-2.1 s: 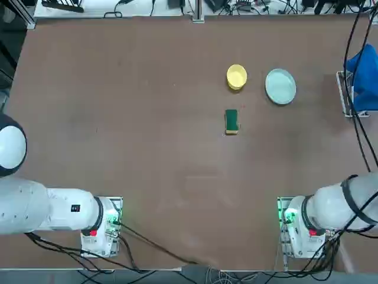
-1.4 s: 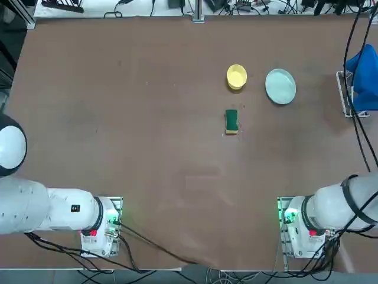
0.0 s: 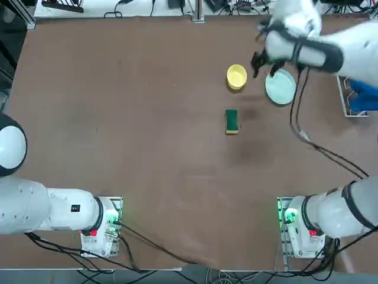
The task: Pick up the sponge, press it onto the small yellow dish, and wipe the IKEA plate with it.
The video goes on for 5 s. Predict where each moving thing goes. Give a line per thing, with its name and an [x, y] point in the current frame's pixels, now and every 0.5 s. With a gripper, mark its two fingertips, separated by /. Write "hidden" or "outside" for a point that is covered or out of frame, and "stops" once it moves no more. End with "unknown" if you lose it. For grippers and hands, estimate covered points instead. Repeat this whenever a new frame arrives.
green and yellow sponge: [232, 122] [232, 122] [232, 122] [232, 122] [232, 122] [232, 122] [232, 116] [233, 110] [235, 99] [237, 86] [238, 76]
right gripper: [255, 77]/[272, 75] [239, 102]/[255, 103] [230, 113]/[245, 114] [226, 123]/[240, 124] [226, 126]/[238, 126] [227, 126]/[236, 127] [229, 119]/[236, 121] [230, 113]/[237, 115] [232, 101]/[238, 104] [234, 86]/[238, 91] [236, 76]/[239, 82]

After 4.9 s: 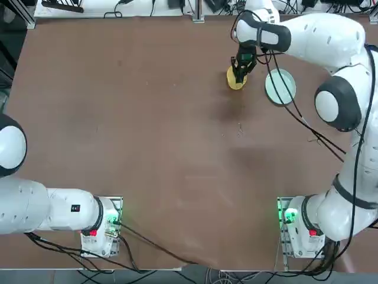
green and yellow sponge: [238, 76] [237, 77] [236, 78] [236, 79] [236, 79] [236, 79] [236, 77] [238, 70] [239, 62] [250, 59] [269, 61]
right gripper: [236, 76]/[239, 82] [235, 77]/[238, 83] [235, 78]/[238, 84] [234, 78]/[237, 85] [234, 78]/[237, 85] [234, 78]/[237, 85] [234, 76]/[237, 82] [236, 69]/[239, 75] [238, 60]/[241, 66] [248, 57]/[252, 63] [267, 59]/[270, 65]

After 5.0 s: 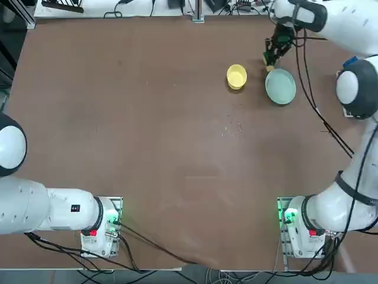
green and yellow sponge: [269, 61] [272, 80] [272, 85] [273, 88] [275, 88] [281, 86] [286, 83] [282, 79] [275, 79] [271, 81] [272, 85]
right gripper: [267, 59]/[270, 65] [271, 79]/[273, 85] [272, 85]/[274, 91] [272, 87]/[275, 93] [275, 87]/[277, 93] [280, 85]/[282, 91] [285, 83]/[288, 89] [281, 79]/[284, 85] [274, 78]/[277, 84] [271, 81]/[273, 87] [271, 85]/[273, 91]

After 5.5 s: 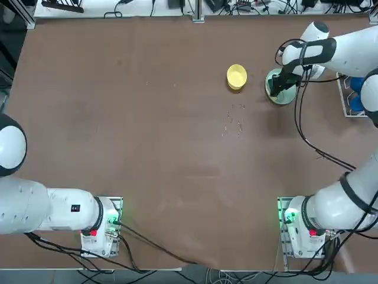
green and yellow sponge: [272, 89] [276, 92] [282, 92] [285, 88] [279, 83] [270, 80] [269, 73] [269, 71] [252, 82] [239, 93] [232, 105]
right gripper: [272, 90]/[273, 96] [275, 93]/[278, 99] [281, 93]/[284, 99] [284, 89]/[286, 95] [279, 83]/[281, 89] [269, 80]/[271, 86] [269, 75]/[271, 80] [268, 72]/[270, 78] [251, 83]/[253, 89] [237, 93]/[241, 99] [230, 107]/[235, 112]

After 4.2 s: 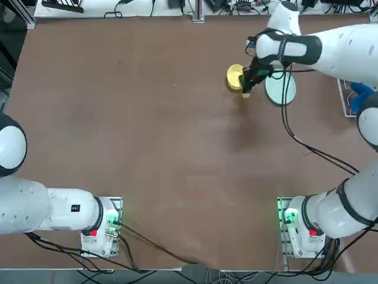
green and yellow sponge: [245, 86] [233, 99] [231, 111] [230, 116] [228, 120] stops
right gripper: [243, 87]/[246, 93] [232, 100]/[236, 105] [229, 114]/[234, 118] [227, 119]/[233, 122] [225, 124]/[232, 126] [223, 120]/[234, 124] [228, 100]/[242, 103] [245, 72]/[261, 74] [268, 47]/[286, 47] [291, 21]/[310, 21] outside

